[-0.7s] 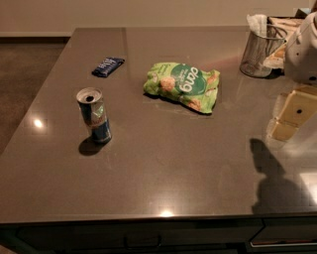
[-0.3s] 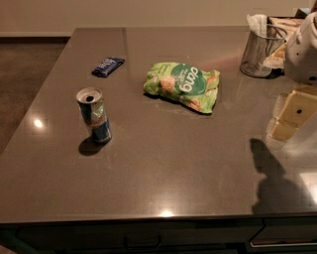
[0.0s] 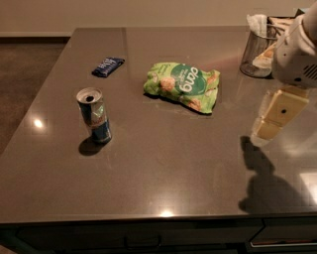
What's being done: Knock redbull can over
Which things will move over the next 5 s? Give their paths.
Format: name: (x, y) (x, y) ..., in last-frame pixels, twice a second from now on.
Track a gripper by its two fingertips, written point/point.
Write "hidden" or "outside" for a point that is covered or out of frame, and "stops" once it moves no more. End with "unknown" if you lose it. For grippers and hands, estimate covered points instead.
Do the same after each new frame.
blue and silver Red Bull can: (95, 116) (95, 116) (95, 116) (95, 116) (95, 116) (95, 116) (95, 116) (93, 117) (98, 112) (114, 105) (144, 102)
robot gripper: (257, 142)/(255, 63) (216, 142)/(225, 70) (179, 142)/(194, 75) (144, 143)/(163, 79) (110, 143)/(132, 83) (90, 139)/(115, 79) (74, 136)/(102, 77) (72, 127)/(93, 89) (80, 117)/(94, 93) (97, 109)/(107, 92) (125, 105)/(133, 89)

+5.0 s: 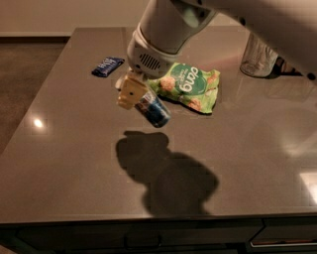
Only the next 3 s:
blue and silver Red Bull can: (144, 102) (163, 105) (169, 112) (169, 123) (168, 128) (165, 129) (162, 129)
robot gripper: (125, 105)/(133, 89) (144, 111)/(149, 94) (151, 122)/(154, 104) (151, 134)/(153, 116) (150, 141)/(151, 121) (147, 148)/(148, 118) (145, 162)/(147, 102)

